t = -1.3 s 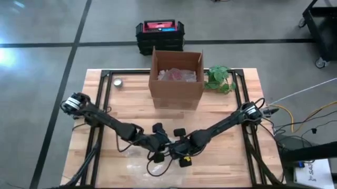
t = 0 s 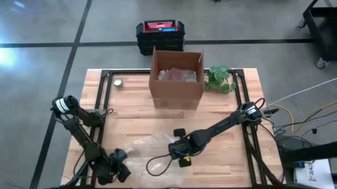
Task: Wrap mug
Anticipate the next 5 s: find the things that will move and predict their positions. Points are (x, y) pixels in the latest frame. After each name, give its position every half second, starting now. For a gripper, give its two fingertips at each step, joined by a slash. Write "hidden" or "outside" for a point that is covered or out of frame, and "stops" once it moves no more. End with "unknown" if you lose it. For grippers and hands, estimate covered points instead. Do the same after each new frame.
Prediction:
clear bubble wrap sheet: (155, 160) (157, 159) (158, 159) (160, 158) (165, 157) (171, 156) stops
left gripper: (128, 163)/(129, 165) (134, 161)/(135, 163) (140, 158)/(141, 160) (146, 156)/(146, 157) (160, 153)/(161, 154) (174, 149)/(175, 151) (176, 149)/(177, 151) (170, 151)/(170, 153) (164, 154)/(164, 156) (163, 154)/(163, 156) (169, 150)/(170, 152)
right gripper: (170, 148)/(171, 151) (173, 146)/(174, 149) (176, 144)/(177, 148) (179, 142)/(180, 146) (178, 143)/(179, 148) (178, 145)/(178, 149) (172, 148)/(172, 151) (171, 148)/(172, 150) (171, 148)/(172, 150) (172, 147)/(173, 150) (174, 146)/(175, 148)

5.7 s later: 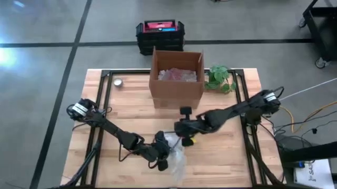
clear bubble wrap sheet: (174, 156) (174, 156) (173, 156) (173, 156) (175, 156) (174, 151) (172, 148) stops
left gripper: (173, 147)/(174, 149) (173, 147)/(174, 149) (171, 149)/(171, 151) (173, 152)/(173, 154) (177, 148)/(177, 150) (177, 147)/(177, 149) (171, 148)/(171, 150) (162, 145)/(161, 151) (174, 143)/(174, 145) stops
right gripper: (174, 129)/(175, 132) (175, 150)/(176, 153) (173, 147)/(174, 150) (173, 147)/(174, 150) (175, 145)/(175, 148) (173, 151)/(174, 154) (171, 148)/(171, 150) stops

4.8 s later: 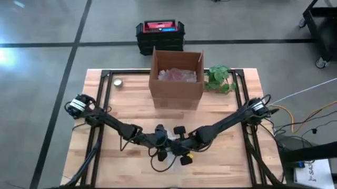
left gripper: (175, 143)/(175, 145) (173, 147)/(173, 149) (171, 151)/(171, 153) (174, 145)/(174, 147) (173, 145)/(173, 147) (173, 141)/(173, 143) stops

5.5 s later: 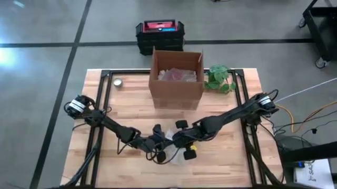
clear bubble wrap sheet: (174, 148) (175, 148) (175, 148) (176, 148) (176, 148) (177, 147) (176, 144) (173, 135) (168, 108) (172, 60) (171, 72)
light blue mug: (173, 148) (173, 148) hidden (175, 148) (175, 147) (175, 147) (175, 145) (171, 137) (165, 108) (171, 60) (170, 73)
left gripper: (174, 142)/(174, 144) (174, 142)/(174, 144) (174, 142)/(174, 144) (174, 142)/(174, 144) (174, 142)/(174, 144) (174, 141)/(174, 143) (170, 142)/(170, 144) (162, 144)/(162, 146) (159, 144)/(159, 146) stops
right gripper: (173, 142)/(173, 145) (170, 142)/(171, 145) (172, 141)/(173, 145) (175, 141)/(179, 148) (175, 144)/(180, 153) (174, 146)/(179, 153) (173, 145)/(178, 151) (173, 137)/(177, 144) (172, 108)/(173, 116) (175, 56)/(174, 64) (174, 67)/(173, 75)

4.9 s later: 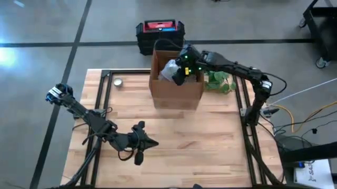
clear bubble wrap sheet: (171, 71) (170, 72) (170, 72) (172, 73) (171, 85) (171, 85) (171, 85) (172, 86) (171, 88) (168, 91) (165, 94)
open cardboard box: (176, 79) (176, 79) (176, 79) (180, 73) (183, 86) (183, 86) (183, 86) (183, 87) (180, 91) (176, 95) (171, 100)
red bubble-wrapped item: (176, 76) (176, 76) (176, 76) hidden (179, 81) (179, 81) (179, 81) (182, 83) (181, 86) (177, 89) (174, 93)
left gripper: (158, 143)/(158, 144) (158, 143)/(158, 144) (158, 143)/(158, 144) (158, 143)/(158, 144) (157, 140)/(157, 142) (152, 133)/(152, 135) (146, 126)/(146, 128) (142, 116)/(142, 118) (140, 113)/(140, 114) stops
right gripper: (174, 67)/(173, 75) (174, 67)/(172, 76) (174, 65)/(172, 77) (179, 58)/(175, 69) (186, 58)/(183, 66) (184, 69)/(182, 76) (182, 79)/(182, 87) (184, 92)/(184, 95) (184, 101)/(184, 103) (181, 107)/(181, 109) (179, 114)/(179, 116)

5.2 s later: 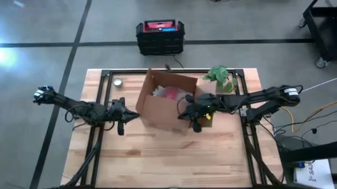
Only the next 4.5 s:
clear bubble wrap sheet: (164, 96) (164, 96) (163, 96) (163, 96) (163, 96) (163, 96) (161, 90) (158, 83) (155, 77) (155, 77)
open cardboard box: (170, 101) (169, 101) (168, 101) (168, 101) (168, 101) (168, 100) (166, 93) (164, 86) (162, 79) (162, 79)
red bubble-wrapped item: (173, 94) (172, 95) (172, 95) (172, 95) (172, 95) (172, 95) (169, 88) (166, 81) (164, 74) (164, 74)
left gripper: (140, 114)/(140, 116) (140, 114)/(140, 116) (140, 114)/(140, 116) (141, 118)/(141, 120) (143, 125)/(143, 126) (145, 132)/(145, 133) (147, 124)/(147, 125) (149, 116)/(149, 117) (152, 108)/(152, 109) (139, 113)/(139, 114)
right gripper: (177, 117)/(178, 118) (180, 115)/(180, 117) (182, 114)/(183, 116) (183, 118)/(184, 119) (183, 124)/(183, 126) (183, 130)/(183, 132) (183, 121)/(183, 123) (182, 112)/(182, 114) (181, 103)/(181, 104) (195, 112)/(195, 114)

